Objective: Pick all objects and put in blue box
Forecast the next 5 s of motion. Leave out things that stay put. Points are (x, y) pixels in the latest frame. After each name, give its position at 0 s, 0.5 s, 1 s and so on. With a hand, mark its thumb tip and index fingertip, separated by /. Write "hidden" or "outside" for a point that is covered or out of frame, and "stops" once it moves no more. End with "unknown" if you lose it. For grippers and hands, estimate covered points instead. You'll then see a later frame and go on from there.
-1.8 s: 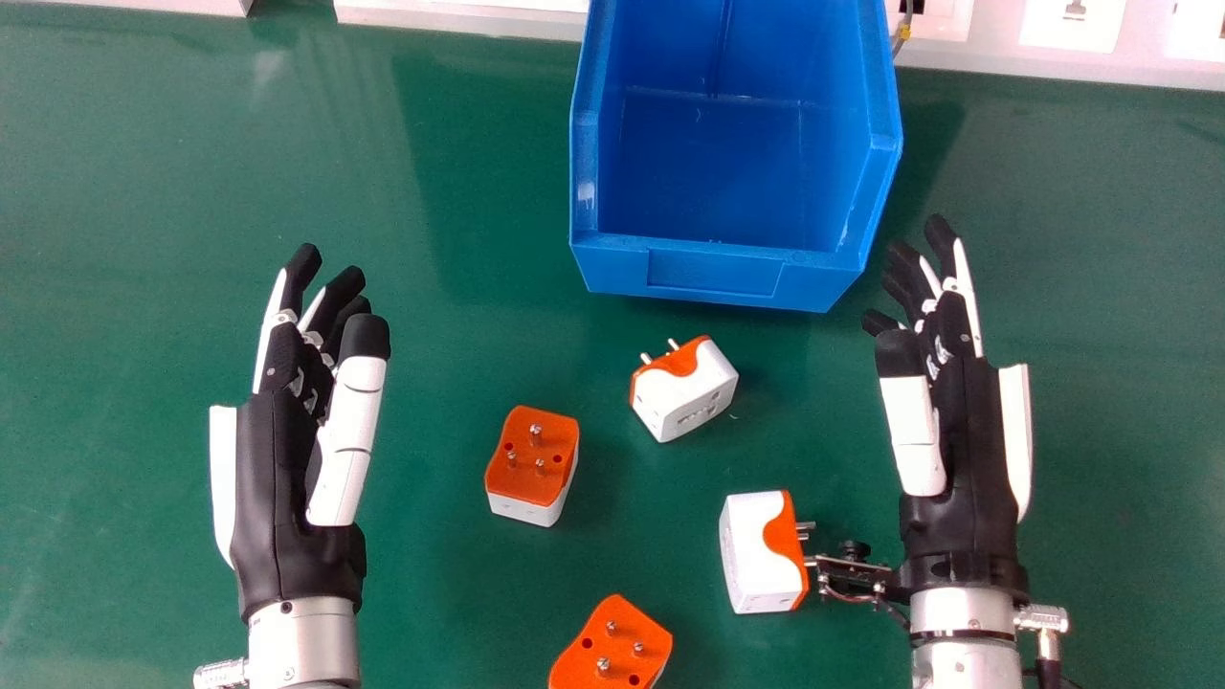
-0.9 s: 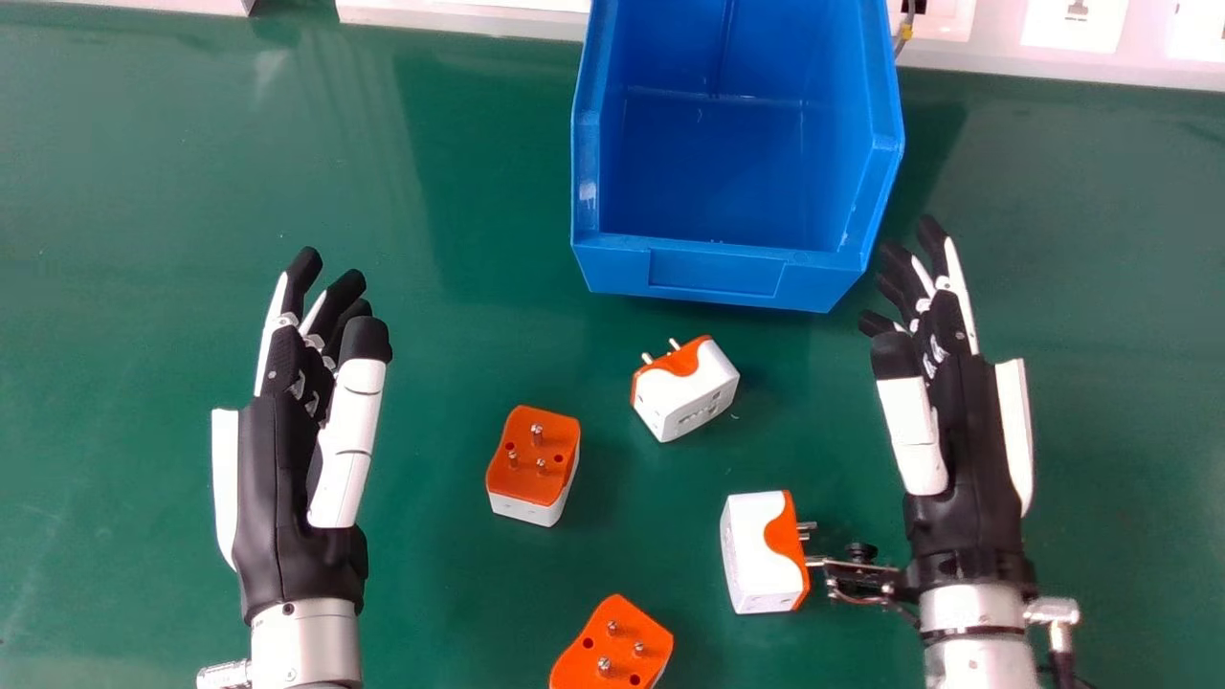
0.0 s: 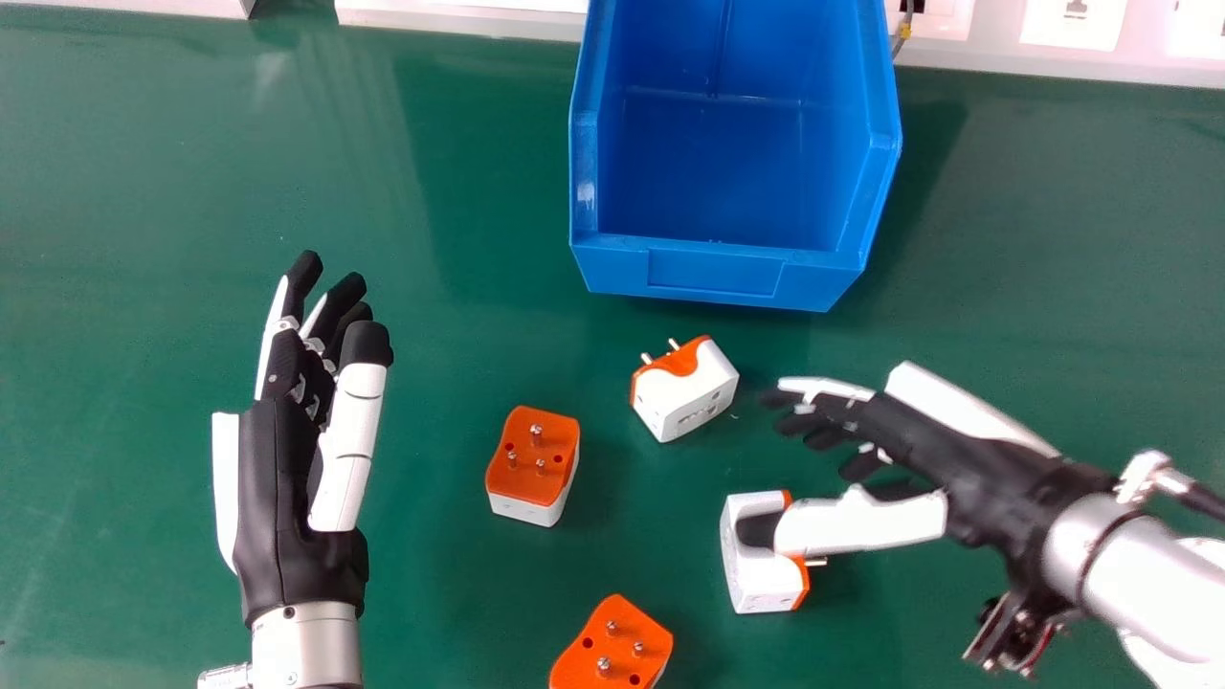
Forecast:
right robot hand: (743, 530)/(766, 398) (754, 605)/(736, 406) (769, 667)/(708, 413) (794, 677)/(696, 429) (794, 660)/(707, 455) (784, 648)/(706, 459) (778, 647)/(701, 460) (775, 647)/(697, 465) (773, 645)/(706, 494) (771, 643)/(712, 503) (765, 633)/(713, 492)

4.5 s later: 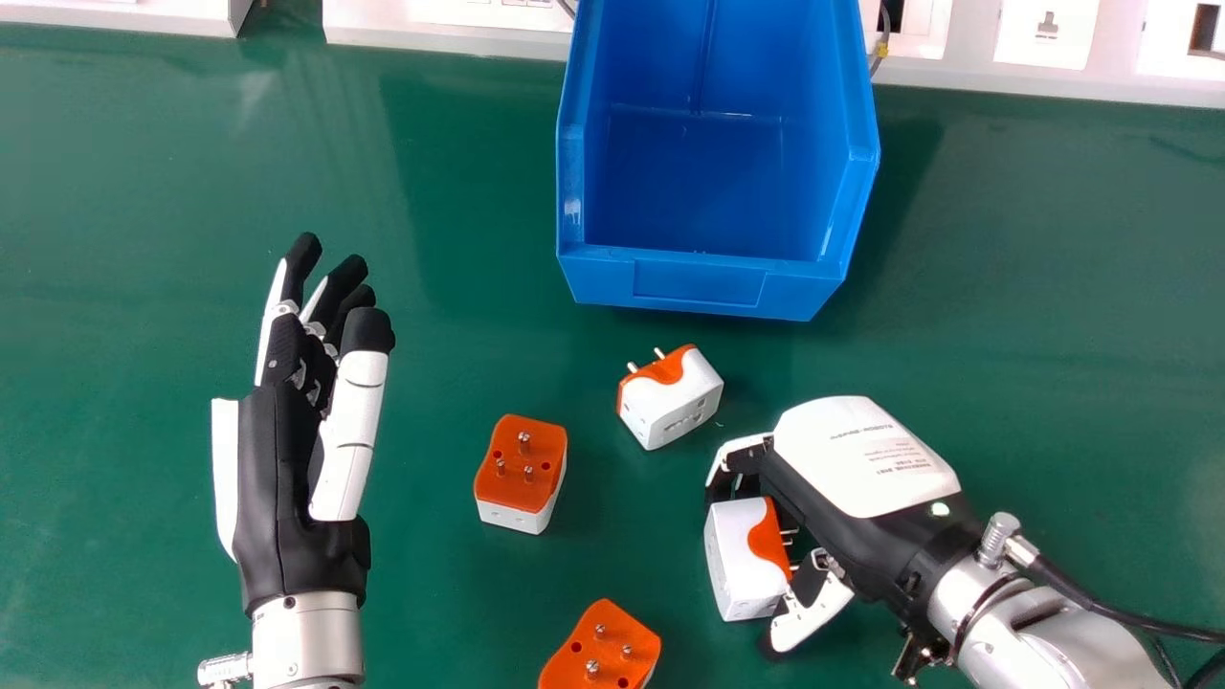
white and orange plug adapter: (748, 559) (747, 549) (746, 538) (745, 528) (743, 325) (702, 29) (689, 6) (693, 61) (697, 116) (699, 165) (689, 184)
left robot hand: (367, 316)/(310, 239) (368, 318)/(310, 241) (369, 320)/(310, 243) (369, 322)/(310, 245) (367, 312)/(306, 235) (375, 295)/(312, 220) (367, 291)/(302, 214) (366, 292)/(302, 214) (365, 292)/(302, 213) (364, 295)/(303, 216) (366, 306)/(309, 232)
right robot hand: (771, 643)/(712, 503) (765, 633)/(713, 492) (759, 624)/(713, 480) (752, 614)/(714, 469) (743, 417)/(712, 258) (699, 113)/(678, 0) (701, 69)/(674, 0) (722, 94)/(677, 0) (743, 119)/(679, 0) (752, 170)/(680, 17) (715, 324)/(671, 103)

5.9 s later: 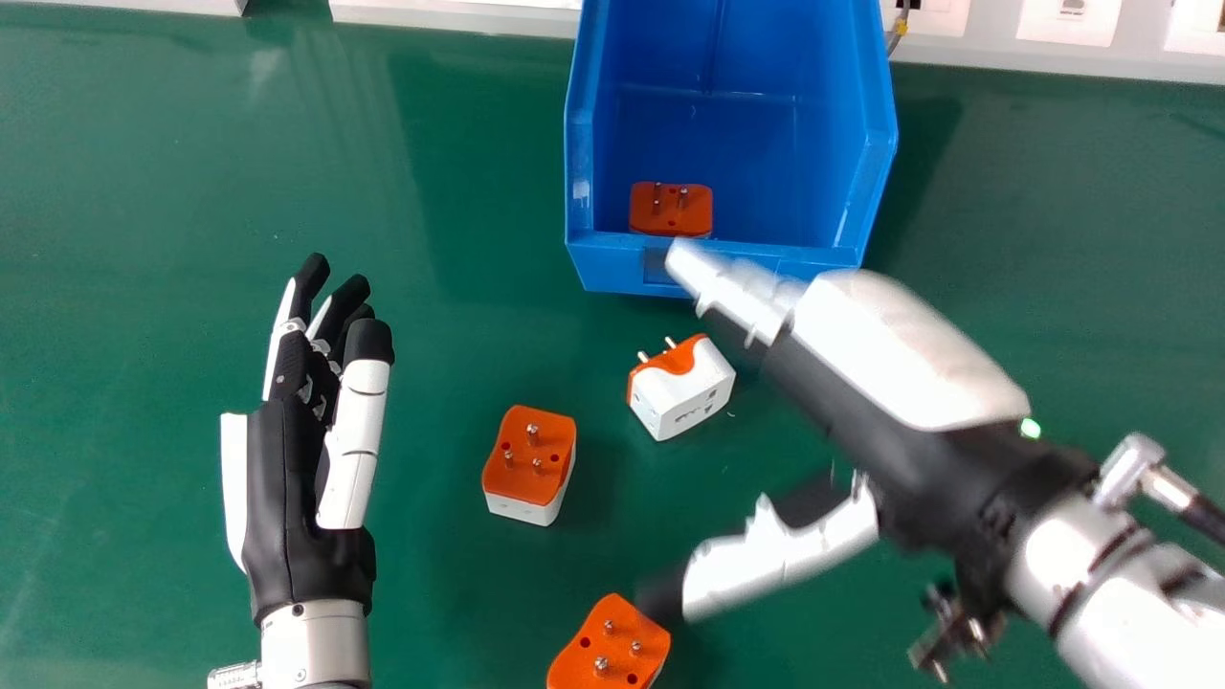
white and orange plug adapter: (611, 658) (611, 658) (611, 658) (611, 658) (608, 662) (605, 670) (603, 679) (590, 662) (588, 662) (589, 671) (591, 677)
left robot hand: (369, 325)/(318, 260) (373, 313)/(320, 243) (376, 301)/(323, 225) (380, 296)/(330, 219) (382, 291)/(331, 214) (383, 289)/(331, 211) (383, 289)/(331, 211) (384, 293)/(334, 217) (384, 291)/(333, 215) stops
right robot hand: (647, 601)/(656, 256) (653, 641)/(616, 382) (659, 681)/(575, 507) (650, 687)/(562, 559) (618, 687)/(522, 603) (601, 687)/(503, 628) (597, 687)/(505, 633) (613, 687)/(544, 602) (614, 687)/(546, 598) (605, 687)/(529, 617) (605, 687)/(532, 611)

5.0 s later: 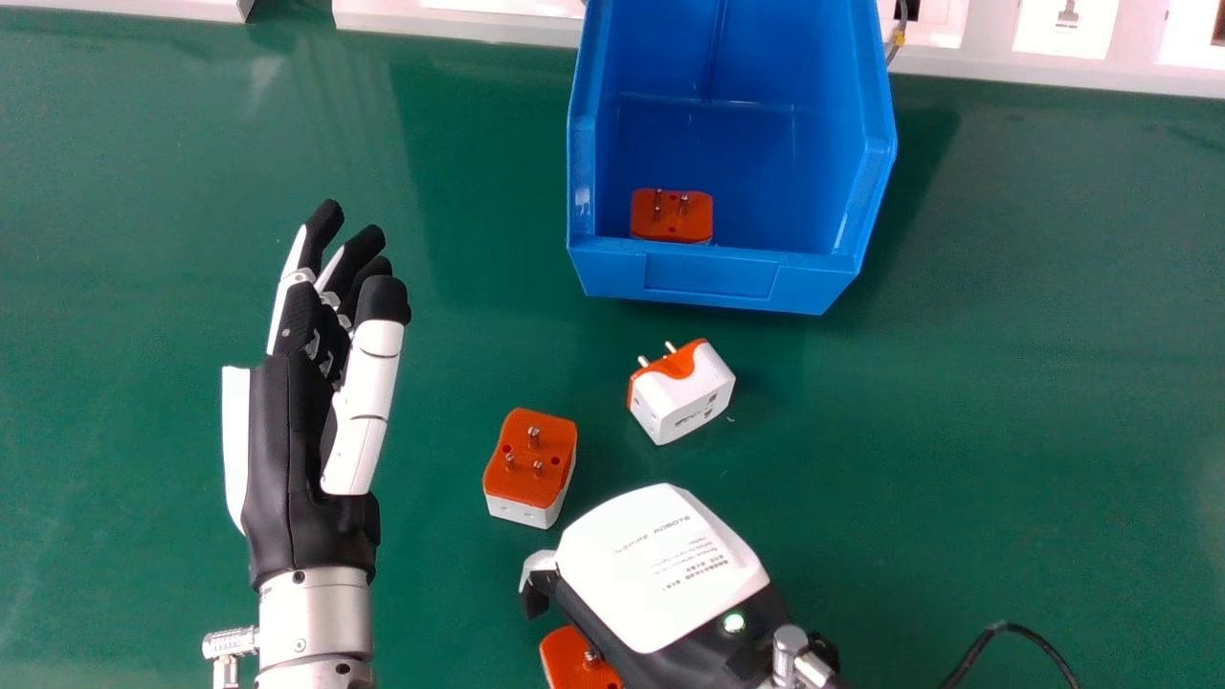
white and orange plug adapter: (591, 677) (595, 676) (588, 682) (583, 683) (583, 650) (607, 554) (661, 389) (714, 63) (719, 19) (737, 29) (734, 53)
right robot hand: (605, 687)/(532, 611) (611, 687)/(557, 607) (601, 687)/(547, 620) (594, 687)/(542, 625) (587, 684)/(545, 590) (598, 623)/(576, 487) (642, 455)/(641, 314) (683, 136)/(699, 0) (699, 81)/(700, 0) (729, 86)/(714, 0) (727, 81)/(696, 0)

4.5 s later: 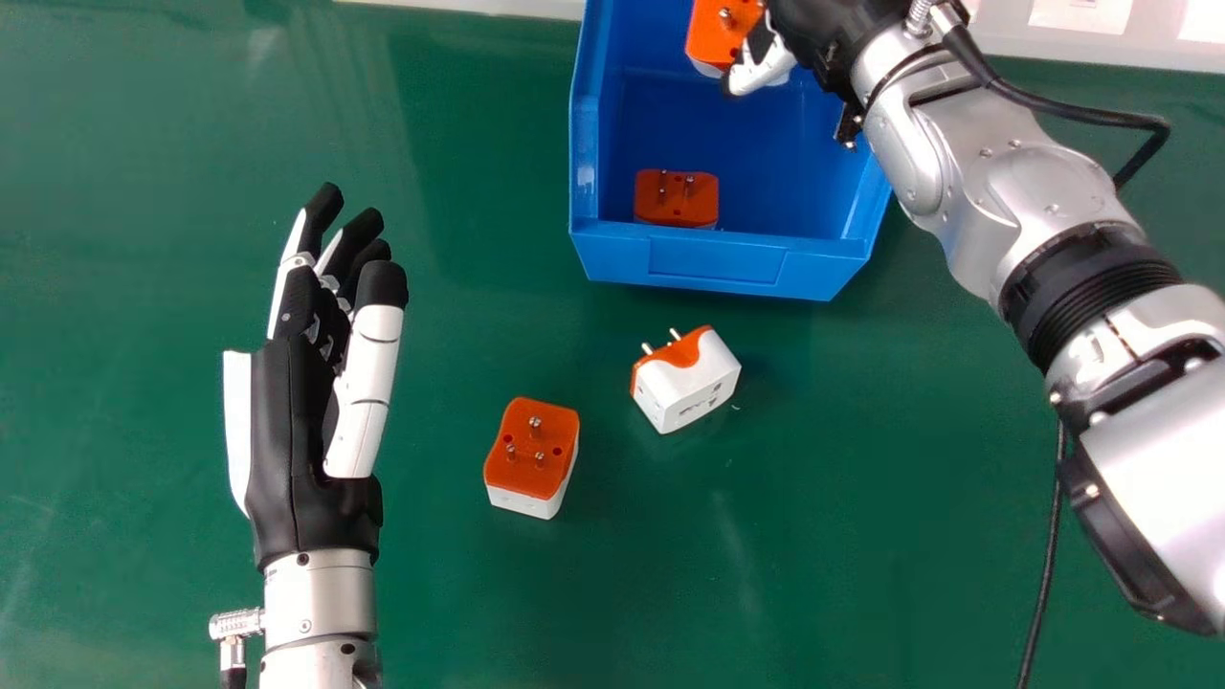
white and orange plug adapter: (737, 29) (734, 53) (731, 77) (731, 90) (728, 96) (720, 105) stops
white and orange plug adapter: (532, 467) (532, 467) (532, 467) (532, 467) (532, 467) (532, 467) (532, 467) (532, 467) (518, 469) (498, 471) (498, 471)
left robot hand: (385, 270)/(331, 189) (386, 270)/(333, 189) (386, 270)/(334, 189) (387, 273)/(336, 195) (387, 278)/(337, 201) (383, 283)/(335, 204) (374, 291)/(327, 214) stops
right robot hand: (729, 86)/(714, 0) (727, 81)/(696, 0) (724, 77)/(677, 0) (691, 125)/(665, 0) (636, 307)/(665, 53) (569, 536)/(589, 232) (505, 654)/(484, 391) (492, 619)/(475, 372) (491, 579)/(465, 352) (508, 581)/(462, 379) (490, 593)/(433, 391)

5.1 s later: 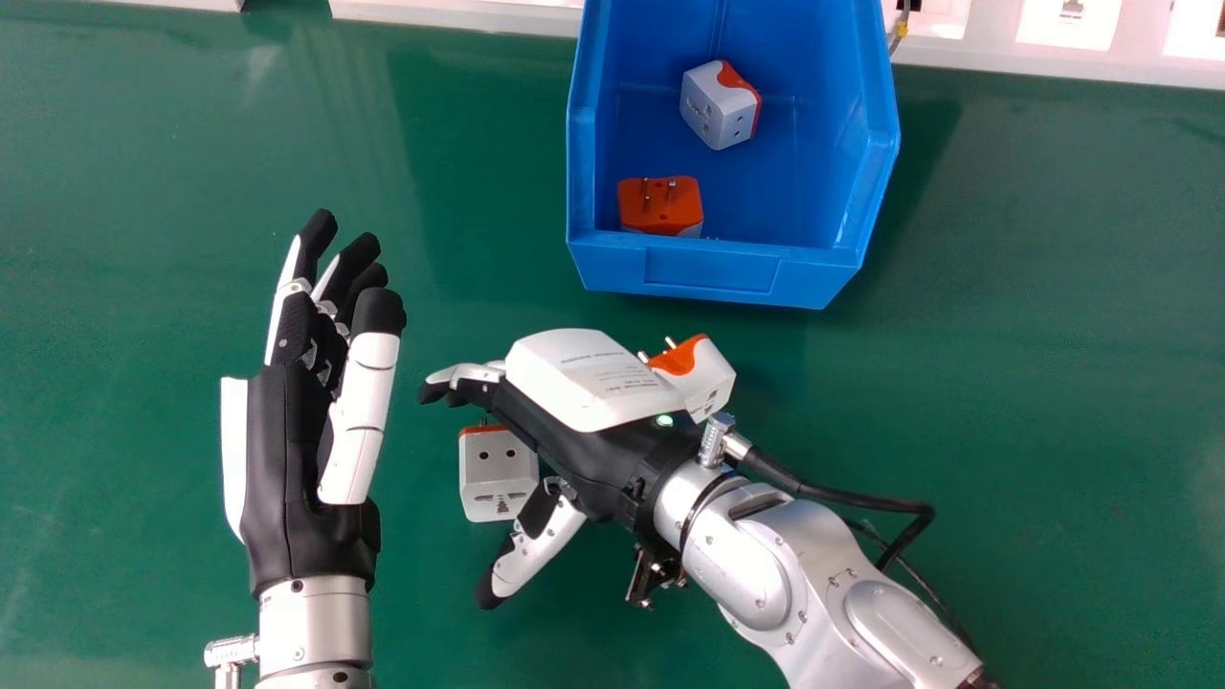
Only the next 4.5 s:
white and orange plug adapter: (498, 471) (500, 475) (500, 481) (501, 488) (519, 439) (622, 257) (745, 69) (781, 84) (785, 128) (783, 132)
left robot hand: (379, 297)/(325, 216) (383, 297)/(327, 216) (385, 292)/(330, 210) (387, 288)/(332, 205) (392, 287)/(332, 200) (398, 288)/(334, 201) (394, 279)/(337, 194) (387, 266)/(335, 182) (389, 270)/(337, 188) (392, 299)/(344, 226)
right robot hand: (484, 597)/(425, 396) (509, 588)/(438, 413) (503, 582)/(441, 426) (496, 576)/(444, 438) (499, 520)/(462, 386) (577, 337)/(568, 187) (699, 145)/(702, 14) (750, 142)/(729, 33) (741, 88)/(699, 0) (653, 450)/(681, 207)

